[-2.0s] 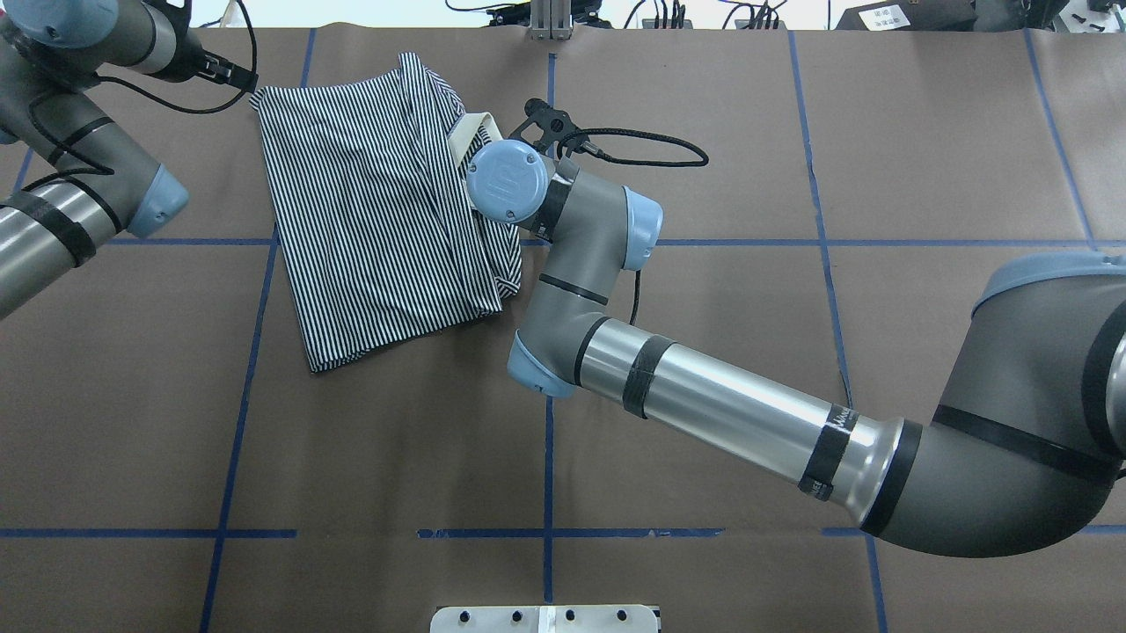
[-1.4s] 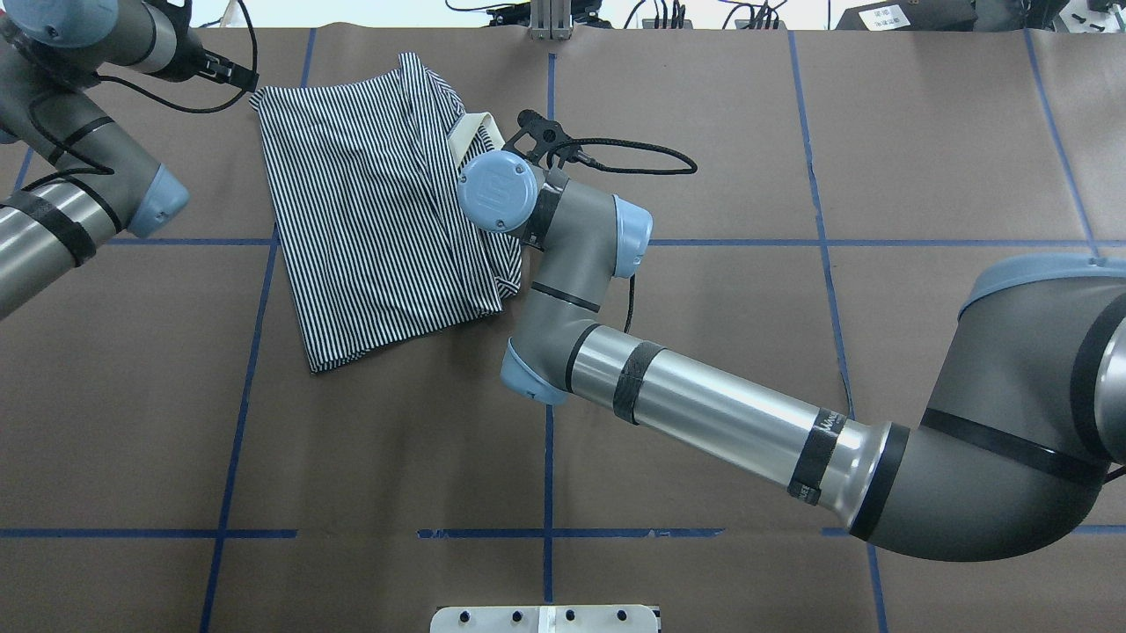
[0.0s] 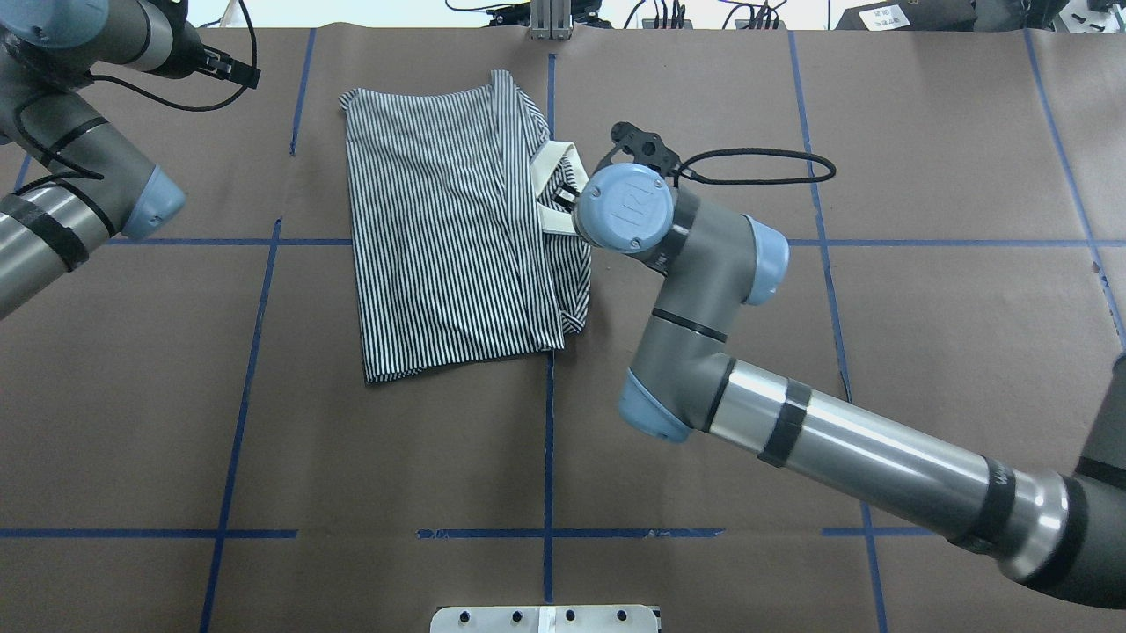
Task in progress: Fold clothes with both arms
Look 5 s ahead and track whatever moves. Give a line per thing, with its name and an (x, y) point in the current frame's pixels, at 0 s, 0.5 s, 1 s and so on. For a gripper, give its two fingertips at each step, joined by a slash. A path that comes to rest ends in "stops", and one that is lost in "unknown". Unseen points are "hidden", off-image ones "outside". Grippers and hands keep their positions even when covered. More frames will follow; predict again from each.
striped shirt with cream collar: (459, 230) (517, 256) (544, 273) stops
robot's left gripper: (195, 53)/(254, 78) (201, 53)/(260, 77) (199, 55)/(258, 80) (200, 56)/(259, 80) (202, 63)/(260, 87) (202, 69)/(259, 92) (200, 71)/(257, 95) stops
robot's right gripper: (595, 224)/(599, 226) (663, 288)/(667, 290) (679, 299)/(686, 303) (688, 307)/(735, 318) (623, 358)/(693, 361) (599, 396)/(655, 383) (582, 405)/(623, 391) (594, 412)/(624, 400) (605, 410)/(618, 405) (625, 404)/(625, 404) (671, 415)/(672, 414)

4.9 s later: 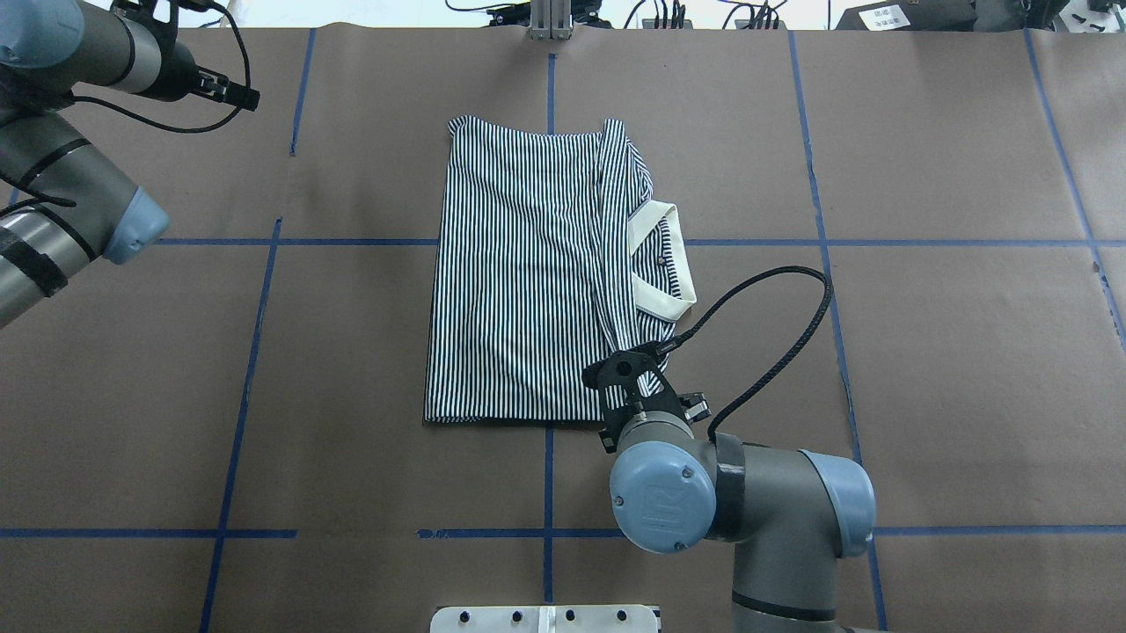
robot's right gripper: (661, 410)/(662, 409) (668, 429)/(693, 421) (639, 401)/(706, 385) (620, 375)/(684, 361) (630, 376)/(693, 360) (654, 369)/(716, 351) (693, 357)/(755, 337) (694, 340)/(757, 321) (620, 306)/(684, 290) (606, 304)/(667, 289) (630, 305)/(689, 287)

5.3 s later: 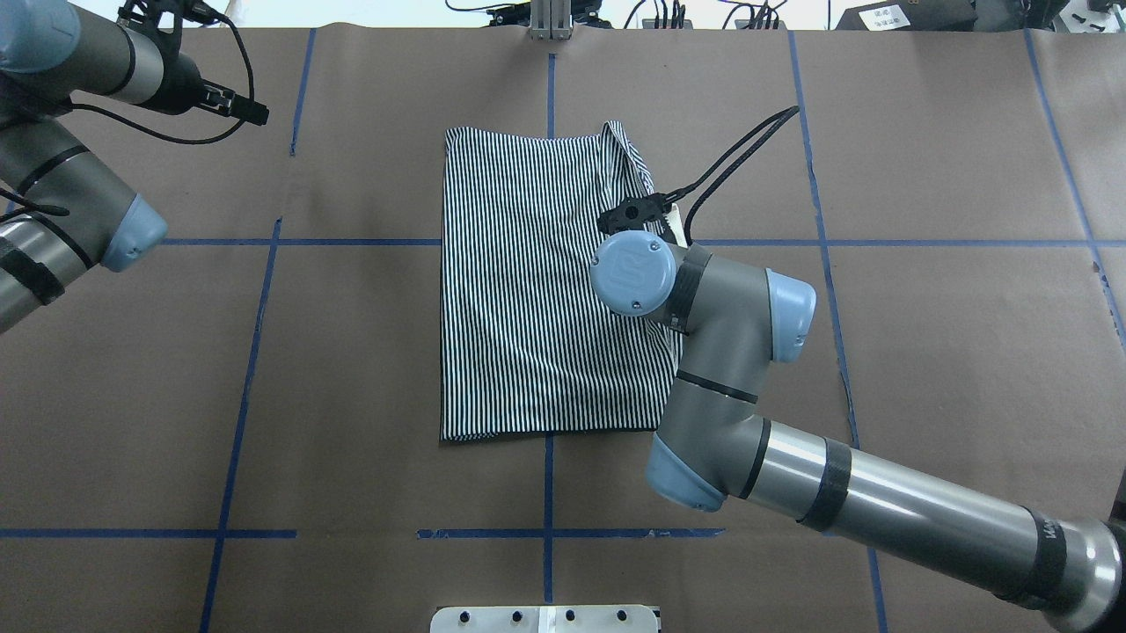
striped shirt with cream collar: (558, 283) (581, 283) stops
robot's left gripper: (210, 96)/(265, 117) (211, 97)/(266, 118) (213, 97)/(268, 118) (222, 86)/(277, 109) (231, 75)/(287, 99) (233, 73)/(289, 97) (237, 70)/(292, 95) (241, 70)/(296, 96) (284, 109)/(338, 123) (364, 223)/(419, 221) (447, 365)/(499, 341)
robot's right gripper: (656, 292)/(714, 272) (718, 262)/(777, 238) (710, 235)/(772, 212) (640, 198)/(701, 181) (628, 195)/(687, 180) (618, 192)/(676, 179) (638, 194)/(695, 180) (689, 161)/(746, 143) (690, 144)/(751, 134) (708, 175)/(771, 186) (741, 236)/(794, 268)

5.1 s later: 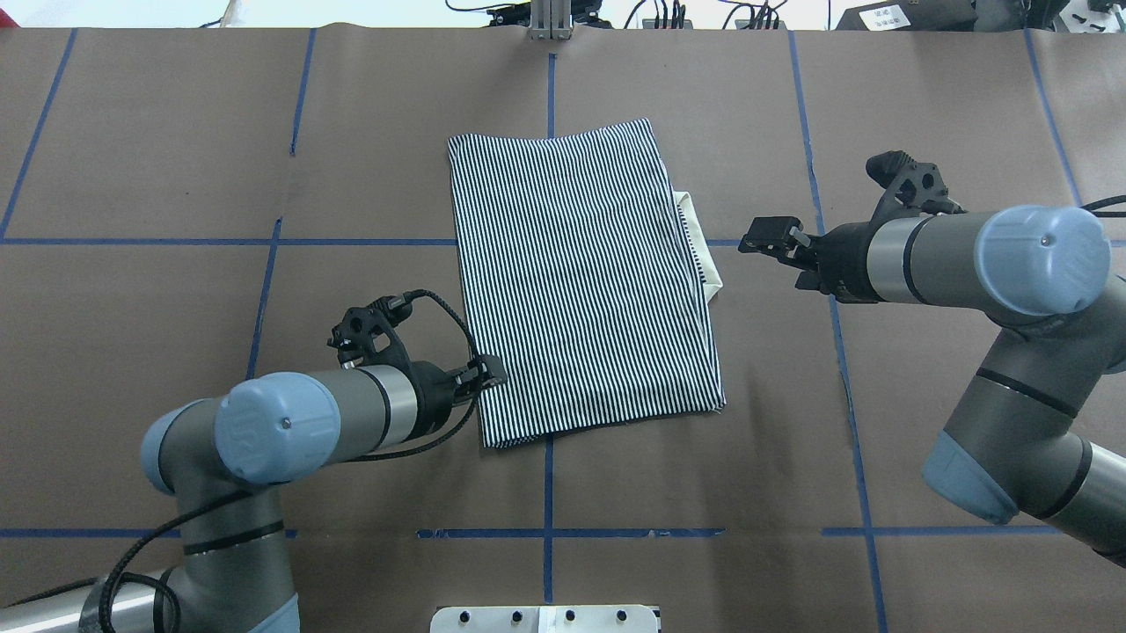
robot's left gripper: (460, 393)/(506, 370) (481, 439)/(507, 423) (480, 445)/(505, 429) (480, 443)/(506, 427) (482, 442)/(507, 427) (487, 438)/(506, 426) (496, 430)/(497, 429) (499, 429)/(500, 429) (505, 428)/(506, 428) stops
robot's right gripper: (742, 244)/(794, 278) (743, 250)/(794, 284) (743, 250)/(794, 284) (743, 250)/(795, 284) (744, 251)/(796, 285) (745, 251)/(797, 285) (741, 257)/(792, 291) (692, 307)/(736, 341) (653, 364)/(698, 393) (652, 362)/(692, 387) (660, 358)/(698, 383)

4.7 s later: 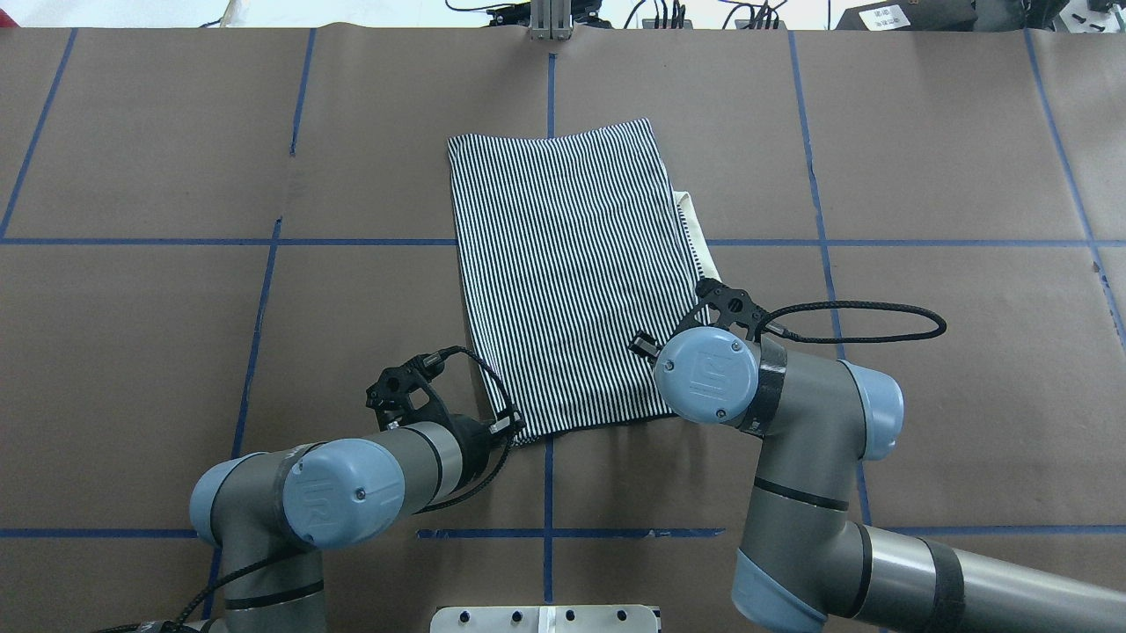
striped shirt with cream collar: (582, 283) (582, 283) (582, 283) (580, 282) (572, 292) (558, 344) (552, 358) (552, 337) (554, 328) stops
robot's left gripper: (508, 428)/(509, 428) (508, 428)/(509, 427) (508, 428)/(510, 427) (510, 428)/(511, 427) (513, 424)/(514, 423) (484, 443)/(486, 442) (457, 407)/(458, 406) (447, 300)/(449, 299) (452, 265)/(453, 264) (454, 247)/(455, 246) (451, 239)/(452, 239)
robot's right gripper: (657, 358)/(696, 383) (660, 358)/(698, 383) (663, 361)/(687, 378) (666, 367)/(668, 368) (654, 360)/(656, 362) (649, 408)/(651, 410) (643, 419)/(645, 421) (626, 341)/(628, 343) (608, 273)/(609, 275) (612, 249)/(614, 250) (618, 249)/(620, 251)

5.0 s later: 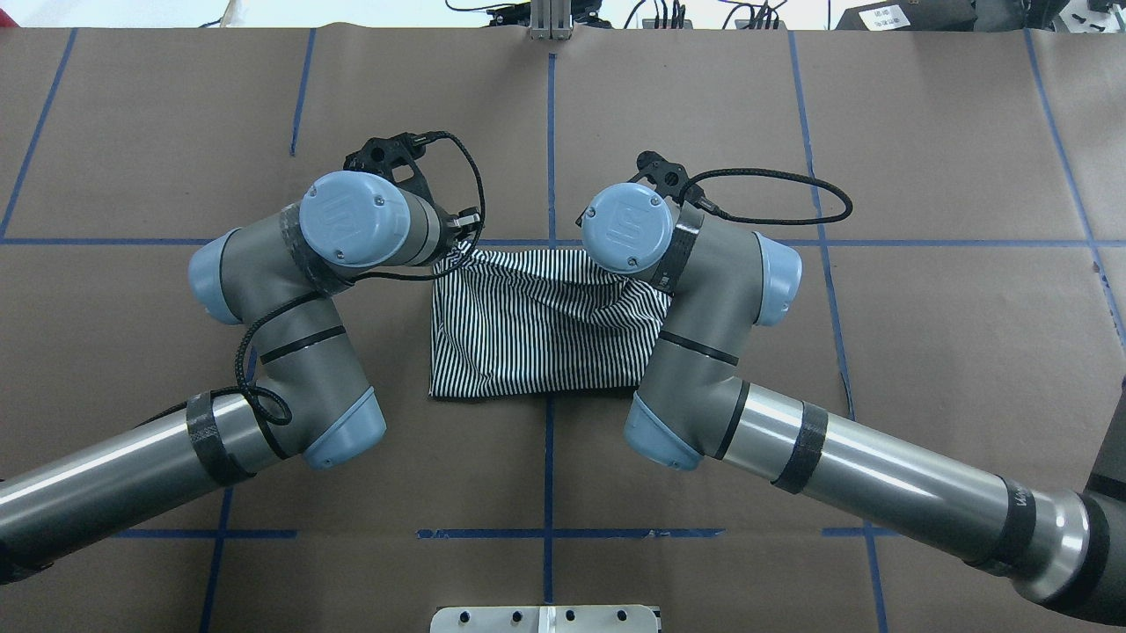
robot's left gripper: (451, 239)/(452, 239) (430, 229)/(453, 225) (351, 197)/(412, 198) (344, 193)/(406, 195) (347, 192)/(408, 192) (347, 192)/(409, 192) (351, 195)/(413, 193) (385, 223)/(447, 218) (411, 246)/(472, 240) (389, 247)/(450, 244) (355, 233)/(415, 238)
robot's right gripper: (618, 249)/(620, 251) (611, 242)/(623, 250) (572, 227)/(624, 249) (546, 284)/(611, 292) (565, 310)/(627, 305) (585, 267)/(644, 260) (612, 193)/(671, 186) (606, 146)/(669, 144) (615, 149)/(678, 148) (623, 154)/(687, 152) (630, 158)/(693, 156)

